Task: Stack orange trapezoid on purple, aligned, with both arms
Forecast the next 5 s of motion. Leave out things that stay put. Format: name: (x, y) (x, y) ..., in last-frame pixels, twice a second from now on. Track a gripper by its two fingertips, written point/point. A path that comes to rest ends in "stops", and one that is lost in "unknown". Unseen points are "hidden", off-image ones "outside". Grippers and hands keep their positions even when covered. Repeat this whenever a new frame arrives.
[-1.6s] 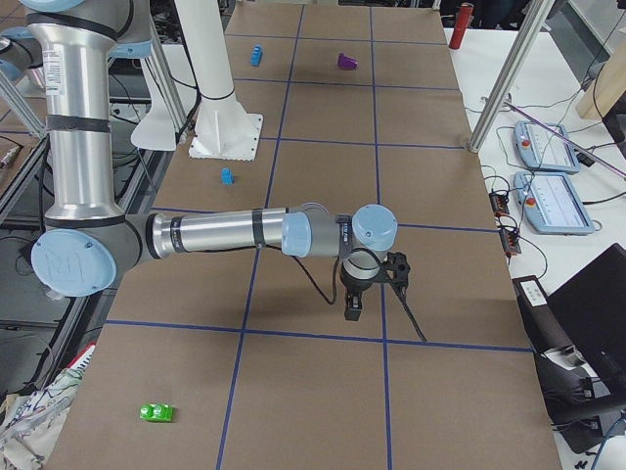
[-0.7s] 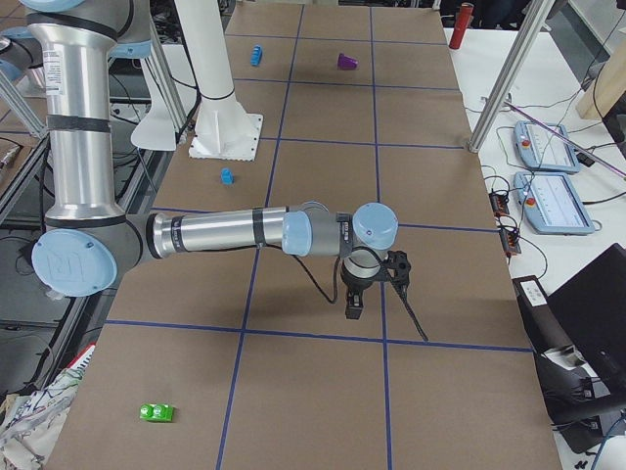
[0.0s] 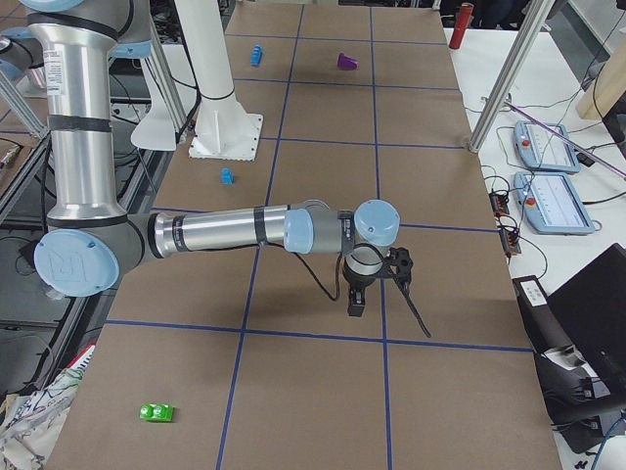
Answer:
purple trapezoid block: (347, 62) (347, 62) (347, 62) (347, 62) (347, 63) (350, 70) (352, 78) (347, 98) (341, 117) (335, 136) (334, 137)
robot's left gripper: outside/(360, 0) (364, 5)/(359, 14) (357, 34)/(354, 42) (348, 51)/(346, 60) (344, 58)/(342, 66) (343, 63)/(342, 66) (347, 78)/(346, 81) (339, 112)/(338, 116) (332, 131)/(331, 136) (329, 134)/(329, 139) (328, 135)/(327, 140)

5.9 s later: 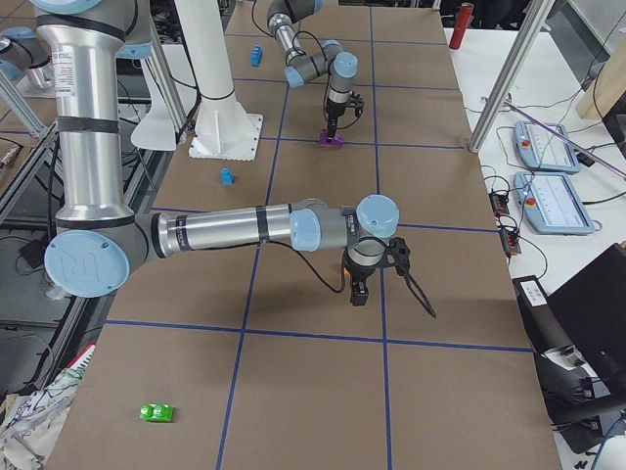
orange trapezoid block: (353, 265) (353, 265) (353, 265) (353, 265) (353, 265) (353, 252) (355, 215) (357, 177) (354, 150) (344, 139) (334, 128)
robot's left gripper: (329, 130)/(328, 142) (345, 117)/(346, 130) (349, 114)/(350, 127) (349, 114)/(350, 127) (349, 114)/(350, 127) (350, 114)/(351, 127) (356, 103)/(357, 115) (363, 77)/(361, 88) (366, 55)/(363, 64) (365, 50)/(362, 59) (364, 49)/(361, 59)
robot's right gripper: (350, 269)/(354, 300) (348, 254)/(350, 281) (344, 250)/(347, 275) (345, 249)/(349, 273) (347, 252)/(351, 276) (346, 262)/(348, 275) (353, 242)/(354, 251) (361, 186)/(362, 194) (347, 139)/(346, 146) (334, 123)/(333, 129) (326, 122)/(325, 128)

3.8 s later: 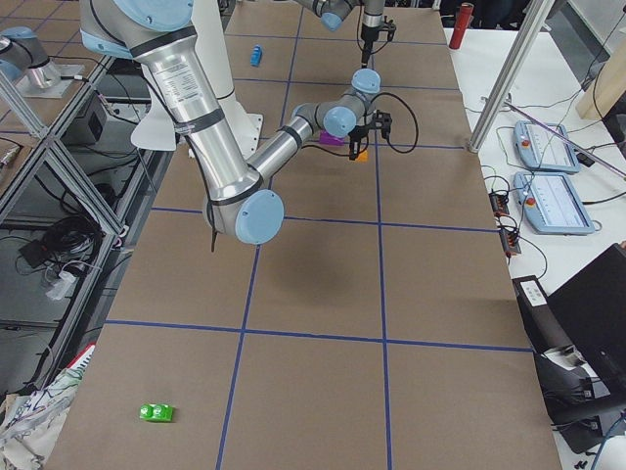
orange trapezoid block: (358, 154) (348, 143) (338, 132) (330, 125) (328, 127) (328, 128) stops
robot's left gripper: (366, 60)/(363, 71) (365, 50)/(362, 60) stops
robot's right gripper: (352, 153)/(352, 161) (337, 126)/(336, 132) (328, 122)/(327, 128) (326, 124)/(325, 129) (324, 125)/(323, 131) (323, 126)/(322, 132) stops

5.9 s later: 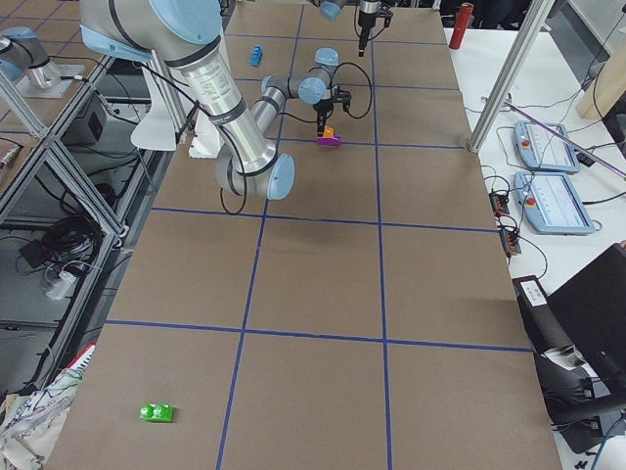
robot's left gripper: (363, 47)/(360, 57) (363, 47)/(360, 57) (364, 47)/(360, 56) (367, 35)/(364, 44) (369, 10)/(364, 20) outside/(364, 5) stops
robot's right gripper: (320, 132)/(319, 137) (323, 121)/(322, 136) (332, 113)/(330, 128) (349, 147)/(345, 165) (365, 208)/(366, 232) (369, 260)/(373, 290) (366, 280)/(370, 311) (365, 282)/(369, 313) (364, 283)/(367, 315) (361, 283)/(364, 315) (358, 281)/(361, 313)

